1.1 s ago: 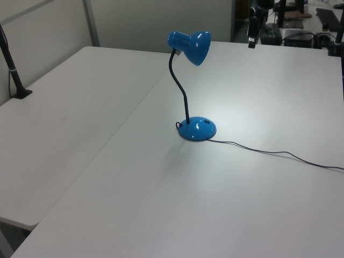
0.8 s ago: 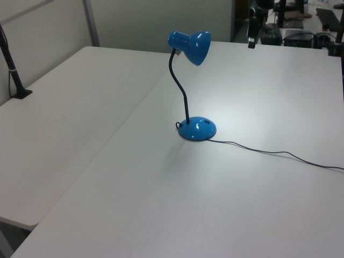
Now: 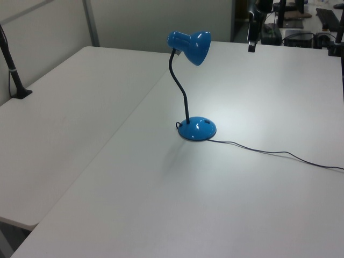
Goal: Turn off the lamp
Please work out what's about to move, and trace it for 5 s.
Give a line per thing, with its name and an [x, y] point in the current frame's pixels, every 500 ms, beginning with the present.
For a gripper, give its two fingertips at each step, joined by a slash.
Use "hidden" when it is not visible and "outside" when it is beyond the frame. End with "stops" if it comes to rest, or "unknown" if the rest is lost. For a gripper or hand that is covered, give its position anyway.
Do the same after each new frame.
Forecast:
gripper: [256, 41]/[252, 52] [245, 59]/[245, 69] [225, 94]/[225, 94] [214, 112]/[214, 113] [209, 119]/[209, 119] [209, 122]/[209, 122] [209, 122]/[209, 122] [210, 122]/[210, 122] [214, 124]/[214, 124] [237, 118]/[237, 118] [260, 74]/[259, 82]

